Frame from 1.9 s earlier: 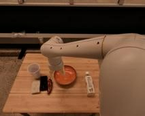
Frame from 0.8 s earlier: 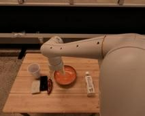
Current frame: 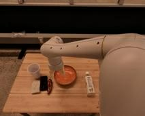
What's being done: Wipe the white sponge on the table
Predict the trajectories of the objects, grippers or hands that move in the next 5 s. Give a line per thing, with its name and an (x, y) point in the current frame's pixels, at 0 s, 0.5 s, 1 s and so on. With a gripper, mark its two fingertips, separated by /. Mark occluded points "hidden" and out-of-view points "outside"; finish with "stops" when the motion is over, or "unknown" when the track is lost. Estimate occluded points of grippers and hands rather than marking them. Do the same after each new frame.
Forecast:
robot's right gripper: (51, 76)/(65, 74) (51, 76)/(65, 74) (51, 76)/(65, 74) (41, 79)/(56, 76) (28, 84)/(43, 80) (25, 86)/(40, 81) (22, 91)/(36, 86) (24, 91)/(37, 86) (27, 87)/(40, 83) stops

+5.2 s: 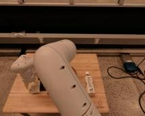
white sponge: (36, 87) (35, 87) (32, 90) (28, 93) (32, 95) (35, 95) (37, 94) (39, 89) (37, 86) (31, 89) (26, 93)
black sponge: (44, 83) (43, 84) hidden hidden hidden (43, 84) hidden (47, 79) (47, 79) hidden hidden
robot's right gripper: (27, 89)/(40, 84) (29, 89)/(38, 85) (30, 89)/(32, 88) (27, 92)/(28, 92) (31, 95)/(32, 94) (33, 95)/(34, 94) (36, 93)/(37, 93) (38, 89)/(39, 89) (36, 85)/(37, 85) (29, 87)/(30, 87) (24, 92)/(25, 92)

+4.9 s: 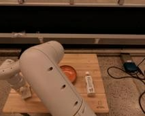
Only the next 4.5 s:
white sponge: (26, 92) (27, 94) (31, 95) (32, 93) (33, 91) (33, 90) (28, 92) (27, 94) (25, 95) (32, 92)
robot's right gripper: (25, 91)/(26, 90) (25, 94)/(26, 93) (30, 95)/(31, 94) (34, 92)/(35, 92) (36, 90)/(37, 89) (31, 89)/(32, 89) (26, 92)/(27, 91) (21, 97)/(25, 94) (16, 101)/(28, 91) (25, 95)/(39, 86)

